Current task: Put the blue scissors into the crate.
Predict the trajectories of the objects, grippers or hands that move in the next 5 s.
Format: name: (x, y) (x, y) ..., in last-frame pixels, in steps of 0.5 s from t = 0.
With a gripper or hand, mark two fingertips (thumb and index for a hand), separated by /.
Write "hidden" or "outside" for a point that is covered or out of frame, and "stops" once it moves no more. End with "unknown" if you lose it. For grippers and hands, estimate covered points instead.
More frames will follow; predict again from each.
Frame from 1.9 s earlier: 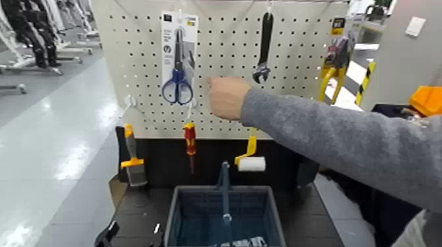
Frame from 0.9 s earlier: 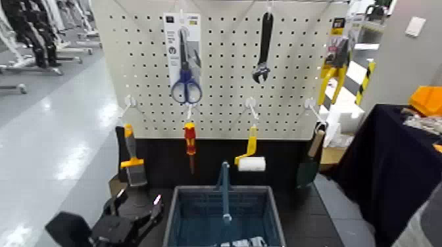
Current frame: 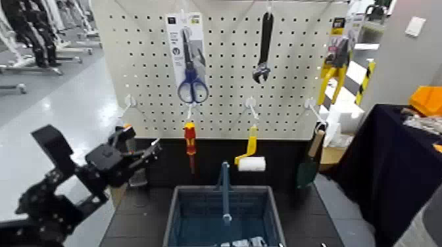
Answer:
blue scissors on white card: (188, 59) (181, 58) (191, 59) (190, 59) (190, 59) (190, 59) (181, 58) (186, 57) (189, 55) (192, 48) (196, 34)
left gripper: (130, 128)/(159, 141) (133, 105)/(155, 119) (148, 88)/(166, 105) (155, 77)/(171, 95) (162, 66)/(176, 84) (169, 56)/(182, 74) (173, 55)/(185, 72) (182, 58)/(189, 66) (187, 58)/(192, 61) (188, 52)/(192, 55) (192, 36)/(196, 40)
right gripper: (280, 245)/(323, 244) (278, 242)/(318, 241) (273, 241)/(314, 239) (271, 240)/(311, 237) (269, 239)/(309, 236) (267, 239)/(307, 235) stops

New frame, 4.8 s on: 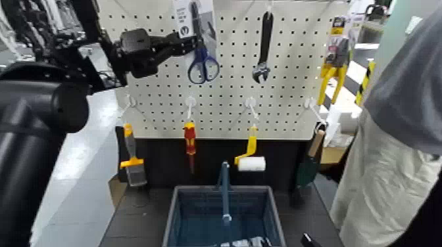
blue scissors on white card: (198, 37) (197, 41) (200, 61) (196, 106) (192, 152) (189, 181) (191, 196) (195, 199) (201, 213) (214, 241) (214, 241)
left gripper: (193, 39)/(198, 43) (193, 44)/(198, 47) (198, 67)/(203, 70) (193, 111)/(198, 114) (188, 155)/(192, 158) (187, 182)/(191, 185) (189, 197)/(193, 199) (192, 200)/(196, 202) (188, 197)/(196, 203) (177, 188)/(193, 203) (156, 177)/(181, 198)
human hand: outside outside outside outside outside outside outside outside outside (433, 172)/(431, 180) (397, 192)/(395, 199)

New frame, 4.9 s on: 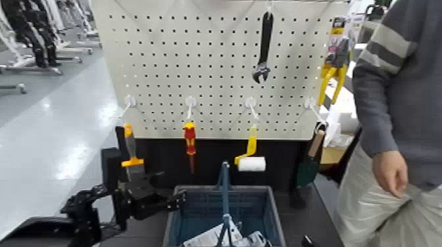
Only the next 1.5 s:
left gripper: (164, 173)/(185, 197) (125, 191)/(164, 201) (114, 217)/(158, 225) (106, 238)/(153, 244)
right gripper: (267, 240)/(305, 237) (270, 241)/(309, 237) (274, 241)/(315, 238) (278, 241)/(320, 238)
human hand: (402, 190)/(401, 197) (378, 201)/(374, 207) (301, 209)/(299, 217) (240, 215)/(239, 224)

